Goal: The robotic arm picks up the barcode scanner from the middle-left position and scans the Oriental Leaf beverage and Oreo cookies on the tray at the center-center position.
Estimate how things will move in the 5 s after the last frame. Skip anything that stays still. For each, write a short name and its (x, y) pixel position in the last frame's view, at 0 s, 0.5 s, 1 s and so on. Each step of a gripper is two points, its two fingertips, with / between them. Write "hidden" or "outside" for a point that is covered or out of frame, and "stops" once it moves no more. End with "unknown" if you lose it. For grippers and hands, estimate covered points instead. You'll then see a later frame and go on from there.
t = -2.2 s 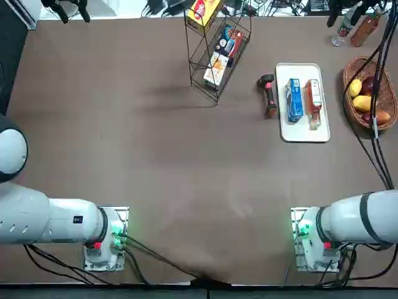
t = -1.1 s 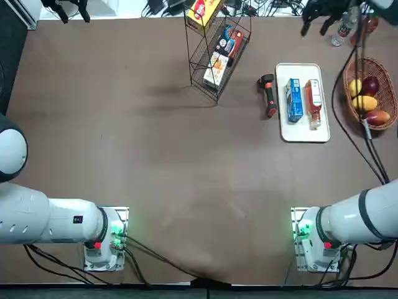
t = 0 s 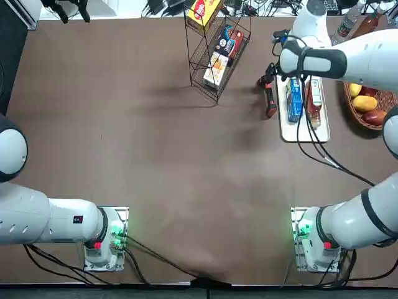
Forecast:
black and red barcode scanner: (269, 95) (269, 95) (269, 95) (269, 95) (269, 95) (269, 95) (269, 95) (270, 85) (278, 73) (298, 73) (303, 77)
right gripper: (266, 81)/(283, 80) (262, 87)/(279, 85) (261, 90)/(277, 89) (261, 93)/(277, 92) (261, 95)/(276, 93) (262, 97)/(276, 96) (264, 98)/(273, 97) (266, 89)/(274, 88) (274, 79)/(282, 78) (293, 78)/(301, 77) (299, 82)/(307, 81)

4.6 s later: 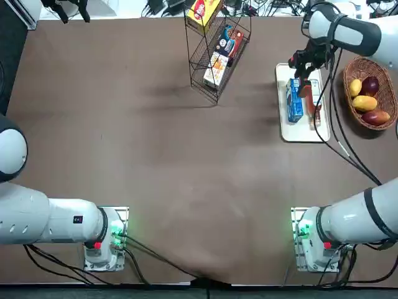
black and red barcode scanner: (301, 73) (303, 78) (305, 83) (305, 84) (303, 85) (304, 85) (314, 83) (322, 82) (326, 83) (325, 82) (322, 77)
right gripper: (297, 78)/(305, 77) (299, 83)/(307, 82) (301, 87)/(309, 86) (301, 88)/(309, 88) (299, 89)/(307, 88) (300, 89)/(308, 88) (310, 87)/(318, 87) (318, 86)/(326, 86) (321, 88)/(329, 88) (320, 86)/(328, 86) (317, 81)/(325, 82)

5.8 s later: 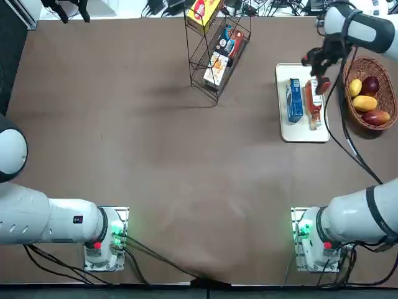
black and red barcode scanner: (317, 70) (289, 70) (272, 82) (266, 88) (264, 95) stops
right gripper: (313, 75)/(321, 75) (285, 76)/(293, 75) (267, 87)/(275, 86) (261, 93)/(269, 92) (260, 99)/(268, 98) (268, 81)/(279, 80) (276, 62)/(291, 62) (288, 47)/(306, 47) (307, 38)/(328, 37) (327, 29)/(349, 26) (340, 24)/(364, 19)

